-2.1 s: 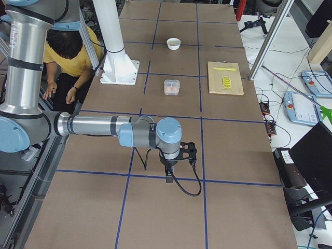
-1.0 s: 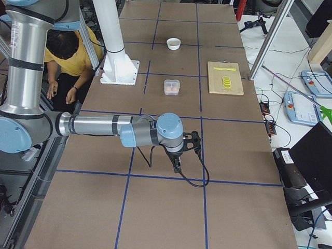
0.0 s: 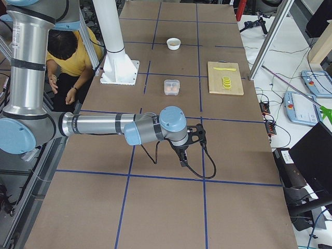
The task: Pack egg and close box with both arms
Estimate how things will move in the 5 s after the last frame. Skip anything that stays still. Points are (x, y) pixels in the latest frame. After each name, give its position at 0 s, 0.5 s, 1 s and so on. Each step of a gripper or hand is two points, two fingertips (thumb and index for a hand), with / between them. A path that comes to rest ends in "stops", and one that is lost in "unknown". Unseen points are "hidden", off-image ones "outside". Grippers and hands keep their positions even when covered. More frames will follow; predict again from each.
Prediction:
hand on the left: (57, 87)/(57, 93) (57, 88)/(55, 94) (57, 88)/(54, 94) (58, 90)/(53, 95) (58, 91)/(55, 95) (59, 88)/(56, 94) (59, 85)/(58, 93) (57, 88)/(54, 94) (55, 91)/(51, 96) (59, 81)/(58, 85) (64, 68)/(65, 72)
hand on the right: (66, 101)/(68, 104) (66, 101)/(68, 104) (66, 101)/(68, 104) (66, 101)/(68, 104) (66, 101)/(68, 104) (66, 101)/(68, 104) (65, 101)/(67, 104) (62, 99)/(64, 102) (59, 97)/(60, 101) (58, 96)/(57, 99) (57, 95)/(54, 98)
robot's left gripper: outside outside (198, 9)/(192, 13) (191, 25)/(184, 28) (183, 34)/(178, 36) (178, 40)/(172, 42) (175, 43)/(170, 45) (176, 44)/(171, 47) stops

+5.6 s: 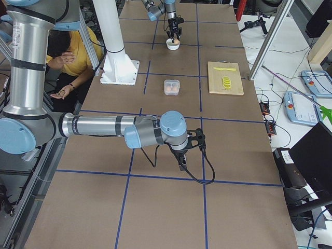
brown egg: (176, 42) (180, 42) (184, 43) (182, 53) (176, 67) (172, 77) (174, 81) (175, 84) stops
hand on the left: (71, 53)/(75, 57) outside outside outside outside (62, 102)/(59, 107) (64, 99)/(62, 105) (65, 97)/(63, 103) (64, 97)/(62, 103) (64, 97)/(62, 102) (56, 91)/(54, 96)
hand on the right: (56, 94)/(51, 96) (57, 94)/(53, 95) (58, 94)/(55, 94) (59, 94)/(56, 94) (61, 95)/(59, 98) (68, 99)/(68, 106) (65, 98)/(65, 103) (63, 96)/(63, 101) (63, 98)/(62, 103) stops
robot's left gripper: (177, 42)/(173, 44) (181, 40)/(176, 41) (187, 44)/(181, 45) (183, 55)/(177, 57) (179, 70)/(173, 72) (175, 78)/(169, 79) (174, 78)/(168, 80) (175, 78)/(166, 80) (175, 77)/(166, 80) (179, 74)/(167, 76) (188, 62)/(178, 65)

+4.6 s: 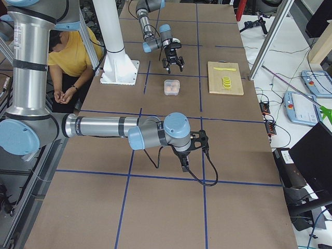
hand on the left: (64, 96)/(62, 102) (54, 89)/(52, 94) outside outside outside outside (64, 93)/(59, 97) outside outside outside (64, 88)/(62, 92)
robot's left gripper: (181, 72)/(169, 74) (190, 57)/(181, 60) (203, 30)/(197, 36) (210, 8)/(204, 15) outside/(204, 4) outside/(194, 1) outside stops
robot's right gripper: (183, 149)/(186, 167) (183, 149)/(186, 167) (183, 150)/(186, 168) (184, 150)/(187, 169) (185, 150)/(189, 169) (187, 149)/(190, 167) (187, 137)/(188, 154) (181, 123)/(181, 130) (173, 109)/(173, 113) (174, 91)/(173, 92) (175, 83)/(174, 84)

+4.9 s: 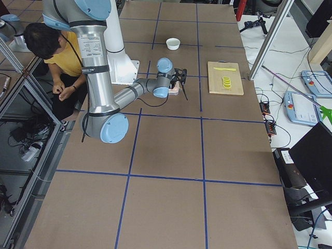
robot's right gripper: (175, 83)/(174, 84) (179, 90)/(178, 92) (186, 110)/(186, 112) (182, 142)/(183, 145) (173, 153)/(176, 168) (171, 154)/(173, 171) (171, 154)/(173, 171) (172, 154)/(175, 171) (173, 153)/(176, 171) (175, 152)/(178, 169) (179, 152)/(182, 169)

